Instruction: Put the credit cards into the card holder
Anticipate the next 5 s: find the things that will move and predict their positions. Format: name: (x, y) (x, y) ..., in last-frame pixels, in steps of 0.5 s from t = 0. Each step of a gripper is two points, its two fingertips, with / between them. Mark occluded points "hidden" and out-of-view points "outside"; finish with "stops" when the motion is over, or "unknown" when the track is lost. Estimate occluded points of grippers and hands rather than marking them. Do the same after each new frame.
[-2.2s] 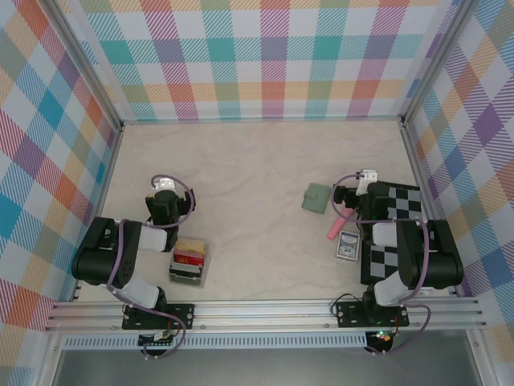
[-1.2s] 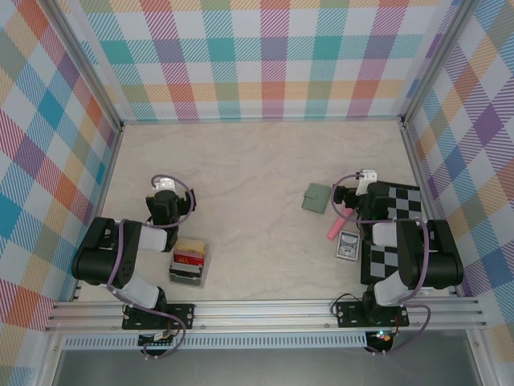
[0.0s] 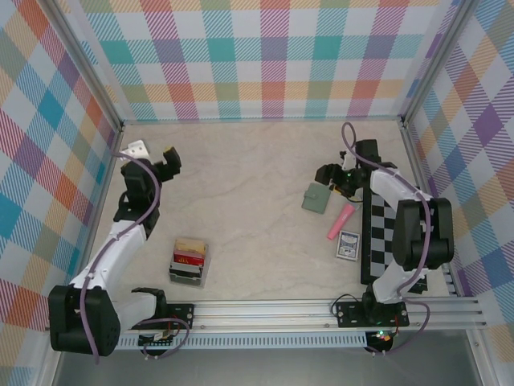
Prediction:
green card holder wallet: (316, 198) (316, 198) (300, 209) (285, 240) (276, 240) (266, 240) (270, 238) (276, 236) (280, 236) stops
robot's left gripper: (138, 161)/(167, 151) (165, 178)/(188, 164) (180, 193)/(201, 180) (190, 196)/(212, 185) (196, 198)/(219, 187) (194, 200)/(217, 190) (211, 199)/(232, 192) (232, 199)/(252, 195) (270, 207)/(283, 207) (272, 222)/(283, 222) (265, 239)/(274, 239)
robot's right gripper: (316, 180)/(329, 188) (309, 181)/(322, 188) (292, 192)/(305, 196) (277, 224)/(284, 223) (279, 228)/(286, 228) (259, 230)/(266, 228) (264, 247)/(268, 247) (278, 245)/(284, 245) (292, 241)/(297, 242) (295, 235)/(300, 236) (293, 231)/(298, 232)

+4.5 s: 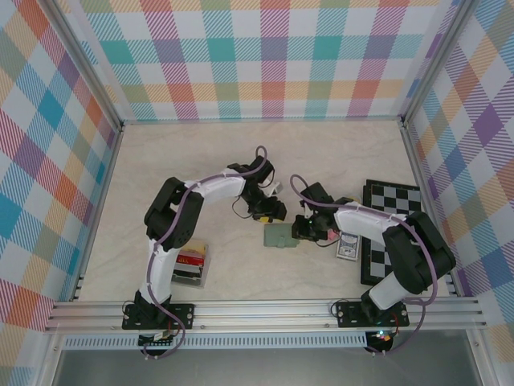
robot's left gripper: (272, 222)/(283, 221) (265, 239)/(274, 238) (269, 246)/(279, 245) (272, 241)/(281, 240) (276, 238)/(280, 237) (274, 239)/(275, 239) (273, 239)/(274, 239) (270, 240)/(270, 240) (268, 241)/(268, 241) (259, 243)/(265, 241) (244, 222)/(256, 220)
robot's right gripper: (295, 235)/(300, 236) (293, 231)/(298, 232) (295, 237)/(300, 239) (294, 241)/(298, 242) (295, 240)/(299, 241) (289, 233)/(296, 235) (281, 235)/(290, 237) (296, 239)/(298, 239) (304, 246)/(309, 246) (302, 244)/(309, 244) (291, 233)/(303, 231)

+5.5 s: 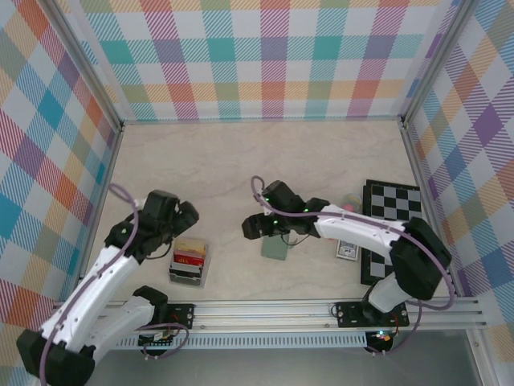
clear box of cards: (190, 262) (190, 262) (196, 258) (210, 244) (226, 228) (243, 212) (246, 209) (246, 209) (255, 207) (261, 207) (262, 207)
black credit card: (186, 269) (186, 269) (191, 267) (205, 252) (221, 234) (237, 216) (240, 212) (240, 212) (249, 209) (255, 207) (255, 207)
robot's left gripper: (165, 231)/(191, 213) (165, 262)/(180, 237) (179, 257)/(190, 231) (190, 247)/(201, 222) (211, 221)/(225, 199) (243, 192)/(258, 174) (232, 186)/(252, 171) (217, 220)/(235, 203) (235, 213)/(250, 195) (243, 206)/(259, 190) (200, 216)/(218, 197)
robot's right gripper: (245, 231)/(262, 227) (208, 257)/(224, 250) (203, 266)/(216, 260) (209, 244)/(224, 241) (228, 223)/(243, 224) (248, 215)/(264, 219) (261, 203)/(281, 206) (259, 189)/(278, 192) (269, 190)/(287, 195) (284, 192)/(300, 196) (250, 200)/(261, 197)

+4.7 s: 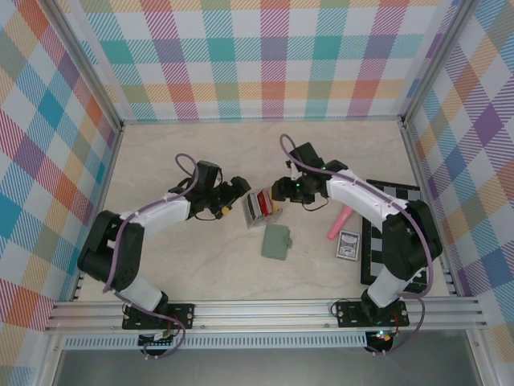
clear box of cards: (262, 207) (262, 207) (262, 207) (263, 206) (268, 202) (270, 201) (271, 199) (273, 198) (274, 197) stops
black credit card: (255, 207) (255, 207) (255, 207) (257, 207) (264, 204) (266, 203) (267, 202) (268, 201) (270, 199) (275, 196) (285, 192)
robot's left gripper: (232, 207)/(249, 191) (189, 224)/(207, 204) (180, 228)/(200, 208) (178, 230)/(199, 210) (179, 230)/(199, 210) (180, 231)/(200, 211) (181, 232)/(201, 212) (182, 232)/(202, 212) (183, 232)/(203, 212) (195, 223)/(213, 205) (247, 193)/(259, 179)
robot's right gripper: (275, 197)/(291, 198) (247, 206)/(258, 203) (249, 205)/(259, 201) (251, 206)/(260, 201) (258, 201)/(266, 196) (259, 203)/(268, 197) (263, 200)/(271, 194) (265, 198)/(271, 193) (267, 196)/(269, 194) (266, 195)/(267, 195) (292, 192)/(293, 193)

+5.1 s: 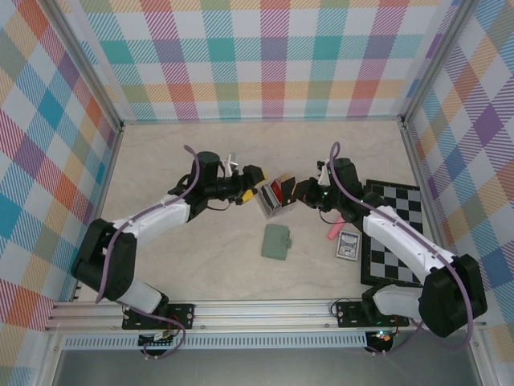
black credit card: (288, 191) (281, 182) (281, 181) (281, 183) (285, 190) (283, 224) (294, 238) (305, 243) stops
robot's left gripper: (258, 191)/(267, 179) (276, 184)/(280, 177) (280, 179)/(280, 179) (281, 182)/(281, 182) (273, 191)/(279, 184) (244, 208)/(258, 200) (245, 220)/(264, 217) (259, 231)/(283, 237) (261, 235)/(287, 245) (260, 236)/(285, 246) (260, 228)/(281, 236)
robot's right gripper: (292, 191)/(293, 192) (286, 181)/(287, 183) (289, 178)/(292, 183) (287, 181)/(288, 184) (290, 186)/(290, 187) (278, 230)/(279, 230) (302, 232)/(302, 232) (309, 239)/(309, 239) stops

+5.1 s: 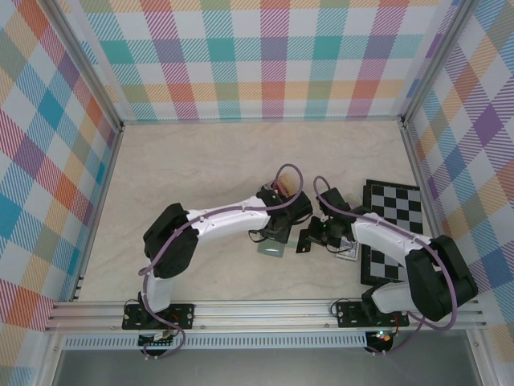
black credit card: (304, 241) (305, 237) (306, 232) (303, 227) (297, 232) stops
robot's left gripper: (259, 227)/(278, 233) (253, 230)/(253, 230) (252, 240)/(253, 240) stops
robot's right gripper: (310, 238)/(311, 238) (310, 236)/(311, 236) (310, 231)/(310, 231) (306, 223)/(307, 223) (298, 229)/(299, 229) stops

